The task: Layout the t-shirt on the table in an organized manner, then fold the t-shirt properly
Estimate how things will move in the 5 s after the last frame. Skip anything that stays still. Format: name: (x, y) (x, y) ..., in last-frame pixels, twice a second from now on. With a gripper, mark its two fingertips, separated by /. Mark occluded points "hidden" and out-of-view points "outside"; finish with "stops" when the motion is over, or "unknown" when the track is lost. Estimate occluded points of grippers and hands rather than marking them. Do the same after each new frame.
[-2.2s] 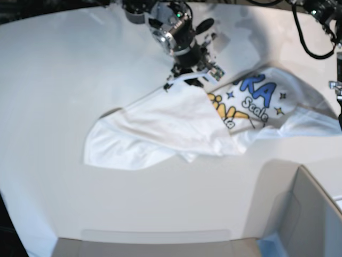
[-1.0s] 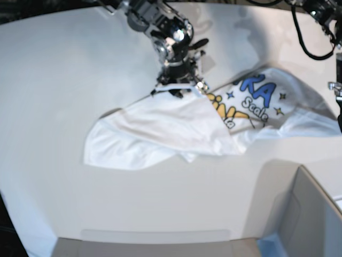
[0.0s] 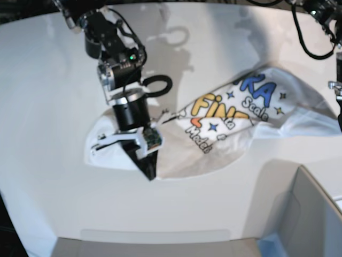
white printed t-shirt: (211, 127) (215, 129) (219, 131) (219, 130) (219, 130) (220, 132) (222, 136) (224, 140) (221, 128) (212, 117) (214, 115)
robot's left gripper: outside outside (341, 169)/(341, 170) (339, 163)/(339, 164) (334, 162)/(334, 163) (331, 161)/(332, 162) (331, 161)/(331, 162) (331, 161)/(331, 162) (323, 148)/(323, 149) stops
robot's right gripper: (142, 184)/(141, 184) (107, 244)/(106, 244) (171, 163)/(160, 165) (153, 170)/(144, 168) (149, 156)/(142, 151) (156, 160)/(149, 155) (164, 150)/(164, 150) (159, 182)/(158, 182) (113, 164)/(112, 163) (112, 123)/(109, 122) (132, 122)/(127, 121)

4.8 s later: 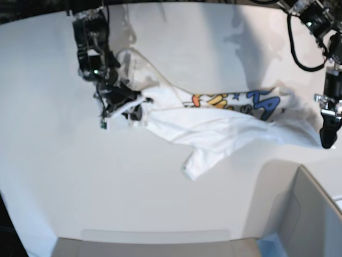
white printed t-shirt: (214, 115) (214, 115) (214, 115) (214, 115) (214, 115) (211, 123) (203, 145) (200, 193) (190, 171) (188, 143) (176, 138)
robot's left gripper: (323, 148)/(323, 149) (323, 148)/(323, 149) (323, 149)/(323, 150) (323, 149)/(323, 150) (323, 148)/(323, 149) (321, 147)/(321, 148) (337, 173)/(337, 173) outside outside outside (279, 224)/(279, 225)
robot's right gripper: (134, 119)/(130, 118) (134, 119)/(125, 117) (142, 121)/(137, 121) (143, 117)/(132, 116) (138, 116)/(126, 115) (133, 118)/(132, 118) (97, 224)/(96, 224) (21, 256)/(19, 255) outside (66, 224)/(65, 224) (71, 199)/(65, 198)

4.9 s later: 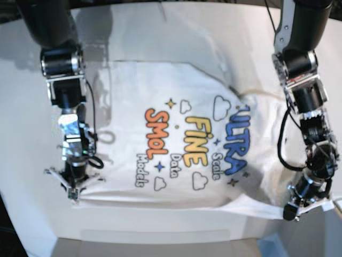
white printed t-shirt: (176, 138) (174, 137) (172, 137) (172, 137) (172, 137) (172, 137) (172, 137) (172, 137) (170, 136) (166, 135) (162, 134)
robot's left gripper: (286, 223)/(286, 225) (256, 207)/(250, 213) (254, 212)/(249, 217) (251, 190)/(245, 194) (274, 168)/(267, 171) (270, 122)/(261, 126) (271, 101)/(262, 105) (269, 111)/(261, 117) (265, 121)/(263, 123) (287, 140)/(287, 140) (206, 156)/(205, 156)
robot's right gripper: (71, 198)/(70, 198) (74, 192)/(62, 190) (58, 199)/(45, 195) (91, 188)/(78, 182) (111, 125)/(100, 120) (102, 115)/(92, 109) (102, 116)/(92, 110) (102, 116)/(92, 110) (102, 116)/(92, 110) (103, 109)/(93, 103) (103, 106)/(93, 100)

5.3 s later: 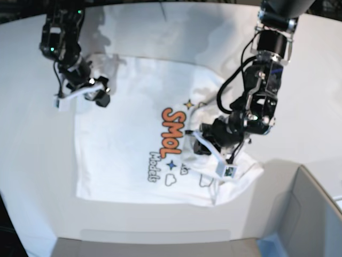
white printed t-shirt: (159, 133) (158, 133) (158, 133) (158, 133) (158, 133) (160, 133) (164, 133) (174, 129) (188, 123) stops
robot's left gripper: (193, 147)/(187, 145) (213, 151)/(202, 148) (226, 138)/(212, 135) (235, 144)/(221, 142) (231, 138)/(219, 135) (226, 134)/(222, 133) (228, 151)/(226, 151) (303, 151)/(301, 152) (311, 74)/(309, 75) (296, 63)/(295, 64) (279, 73)/(278, 74)
robot's right gripper: (103, 105)/(93, 99) (103, 105)/(93, 99) (103, 103)/(94, 97) (103, 103)/(93, 97) (103, 103)/(93, 97) (103, 103)/(93, 97) (101, 103)/(91, 97) (95, 108)/(84, 102) (94, 113)/(83, 107) (121, 115)/(112, 110) (97, 68)/(94, 60)

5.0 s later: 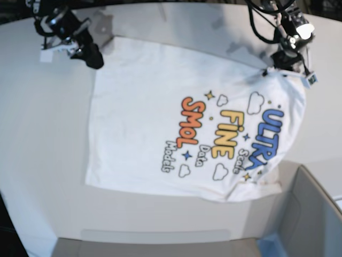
white printed t-shirt: (191, 123) (191, 123) (191, 123) (191, 123) (191, 123) (191, 123) (188, 124) (184, 126) (183, 134) (179, 135) (180, 139)
robot's left gripper: (279, 73)/(278, 74) (283, 72)/(282, 73) (283, 72)/(282, 73) (283, 72)/(282, 73) (284, 73)/(282, 73) (283, 72)/(282, 73) (289, 78)/(288, 79) (296, 80)/(295, 81) (298, 130)/(297, 131) (280, 152)/(279, 153) (286, 155)/(285, 155)
robot's right gripper: (97, 68)/(94, 60) (94, 46)/(88, 38) (121, 53)/(112, 46) (113, 57)/(104, 51) (98, 48)/(90, 41) (118, 55)/(112, 51) (104, 61)/(103, 60) (86, 83)/(86, 82) (85, 90)/(84, 89) (90, 90)/(90, 89) (89, 97)/(89, 96)

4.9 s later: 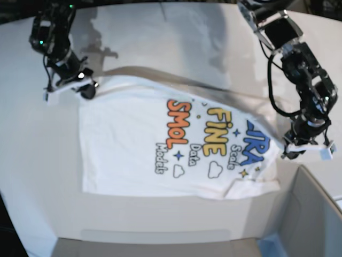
white printed t-shirt: (179, 138) (181, 144) (179, 148) (177, 149) stops
robot's left gripper: (284, 156)/(283, 157) (286, 164)/(285, 165) (269, 171)/(268, 172) (263, 166)/(262, 167) (255, 166)/(251, 169) (265, 185)/(261, 188) (264, 173)/(259, 175) (262, 157)/(257, 158) (281, 134)/(274, 142) (270, 114)/(263, 121) (280, 105)/(272, 112)
robot's right gripper: (89, 96)/(89, 96) (92, 112)/(91, 111) (84, 124)/(84, 123) (81, 126)/(80, 125) (83, 129)/(77, 123) (78, 145)/(71, 139) (68, 126)/(63, 118) (73, 116)/(69, 108) (79, 124)/(74, 116) (79, 119)/(74, 112) (79, 119)/(74, 112)

